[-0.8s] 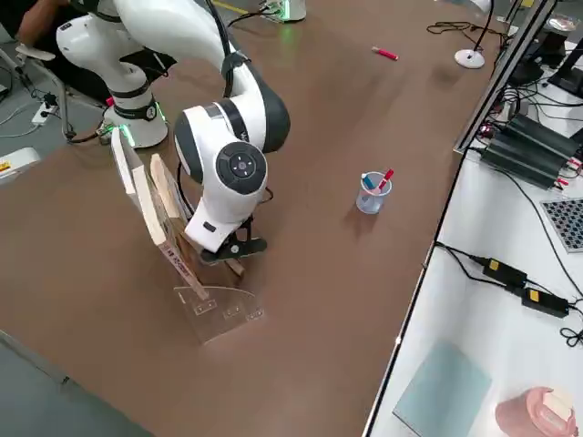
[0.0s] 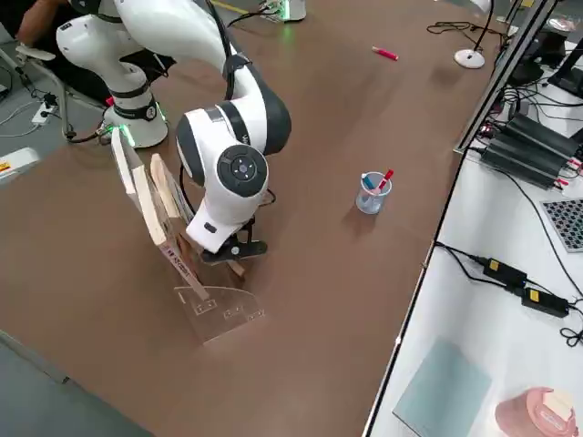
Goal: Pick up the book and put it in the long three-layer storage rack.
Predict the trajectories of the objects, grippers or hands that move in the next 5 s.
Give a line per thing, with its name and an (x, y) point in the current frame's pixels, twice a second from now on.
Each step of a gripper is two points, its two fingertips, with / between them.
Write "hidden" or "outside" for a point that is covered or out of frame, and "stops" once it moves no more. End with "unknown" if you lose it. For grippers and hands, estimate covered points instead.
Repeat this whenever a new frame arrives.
robot's right gripper: (218, 231)/(224, 230) (217, 231)/(223, 231) (219, 231)/(225, 230) (213, 232)/(232, 229) (208, 233)/(238, 228) (205, 233)/(242, 227) (205, 224)/(244, 217) (210, 217)/(248, 210) (237, 199)/(272, 189) (264, 197)/(291, 176) (289, 193)/(309, 169)

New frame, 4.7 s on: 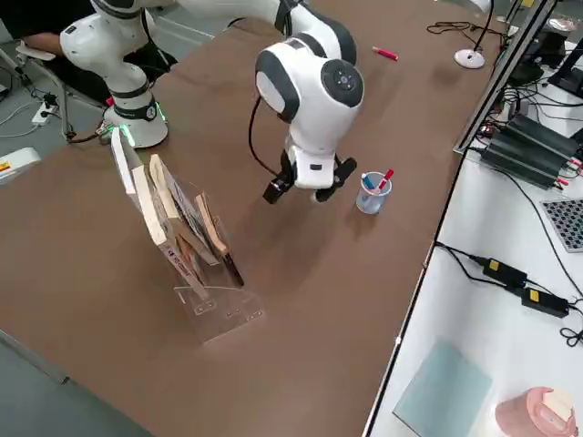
robot's right gripper: (274, 199)/(298, 175) (299, 186)/(316, 163) (317, 164)/(332, 142) (324, 142)/(337, 121) (323, 124)/(335, 104) (322, 88)/(334, 69) (317, 81)/(329, 62) (315, 85)/(327, 66) (311, 71)/(325, 52) (306, 51)/(320, 34) (306, 54)/(320, 37)

